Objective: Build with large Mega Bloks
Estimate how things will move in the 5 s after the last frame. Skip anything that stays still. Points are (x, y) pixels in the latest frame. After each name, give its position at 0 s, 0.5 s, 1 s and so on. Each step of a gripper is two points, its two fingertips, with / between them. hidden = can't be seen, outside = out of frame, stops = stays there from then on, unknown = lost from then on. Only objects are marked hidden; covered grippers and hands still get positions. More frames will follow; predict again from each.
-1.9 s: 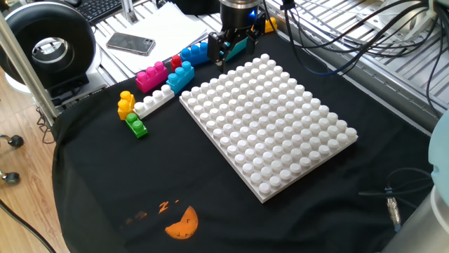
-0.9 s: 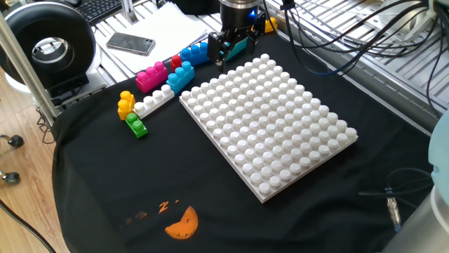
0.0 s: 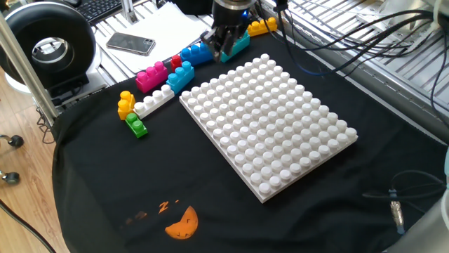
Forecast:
gripper: (221, 57)/(222, 56) (224, 53)/(228, 49) (231, 44)/(235, 39) (231, 41)/(234, 35) (225, 47)/(229, 42) (227, 51)/(235, 43) (237, 47)/(242, 32) (244, 37)/(244, 22) (244, 32)/(245, 16) (250, 25)/(245, 10) (253, 28)/(249, 15)

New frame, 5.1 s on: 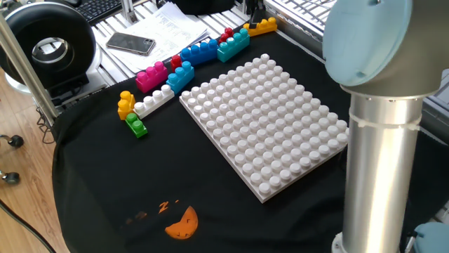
gripper: (252, 29)/(250, 16) (256, 28)/(252, 11) (259, 26)/(251, 9) (257, 28)/(247, 12) (252, 31)/(240, 16) (249, 34)/(236, 19) (245, 37)/(232, 24) (247, 36)/(233, 25) (248, 39)/(235, 29) (249, 43)/(235, 34) (246, 43)/(233, 34)

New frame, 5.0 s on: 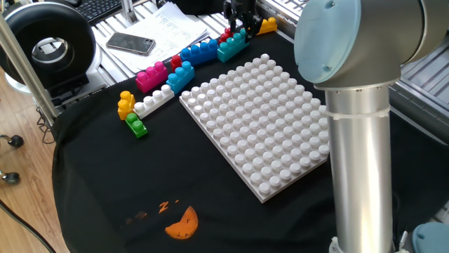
teal four-stud block: (234, 46) (234, 46) (234, 45) (235, 42) (236, 35) (238, 31) (240, 27) (243, 22) (249, 20) (262, 29) (274, 43)
gripper: (246, 43)/(233, 33) (246, 45)/(235, 38) (243, 46)/(237, 42) (242, 42)/(240, 40) (245, 36)/(244, 34) (247, 35)/(247, 34) (248, 31)/(248, 31) (250, 28)/(251, 28) (253, 25)/(254, 25) (266, 33)/(266, 33) (280, 49)/(280, 49)

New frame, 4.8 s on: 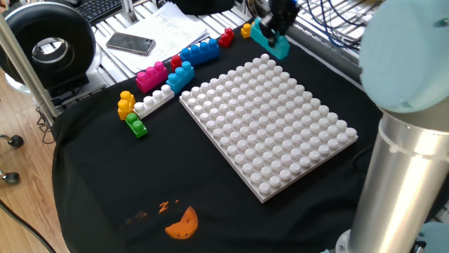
teal four-stud block: (270, 39) (279, 49) (278, 52) (274, 54) (273, 55) (275, 58) (276, 60) (276, 61) (275, 62) stops
gripper: (275, 44)/(276, 44) (286, 55)/(287, 54) (284, 57)/(285, 57) (280, 59)/(281, 59) (277, 61)/(278, 60) (278, 63)/(278, 63) (282, 65)/(282, 65) (283, 66)/(283, 66) (280, 68)/(280, 68) (278, 70)/(278, 69) (277, 70)/(279, 69)

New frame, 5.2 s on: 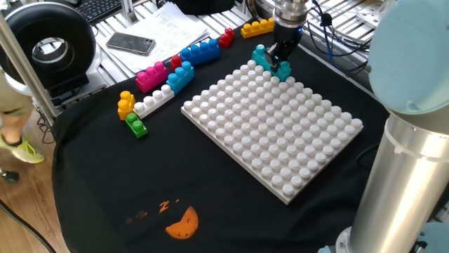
gripper: (276, 70)/(280, 67) (270, 72)/(280, 63) (270, 70)/(279, 61) (270, 66)/(278, 57) (276, 55)/(276, 55) (274, 53)/(274, 53) (270, 55)/(270, 55) (268, 57)/(270, 56) (265, 55)/(272, 47) (252, 48)/(257, 39) (237, 44)/(240, 34)

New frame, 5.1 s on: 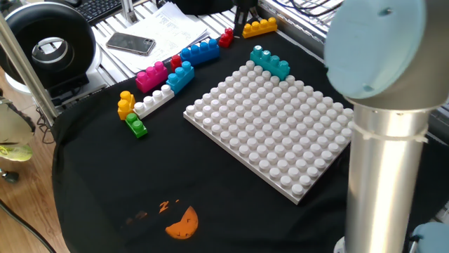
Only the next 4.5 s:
dark blue four-stud block: (200, 53) (200, 53) (200, 53) (200, 53) (200, 53) (200, 53) (199, 52) (202, 45) (208, 37) (221, 33)
gripper: (236, 42)/(238, 33) (230, 41)/(233, 28) (225, 44)/(222, 28) (222, 47)/(214, 31) (214, 53)/(205, 37) (208, 57)/(200, 45) (202, 54)/(202, 54) (207, 47)/(207, 47) (213, 39)/(214, 39) (226, 36)/(227, 36)

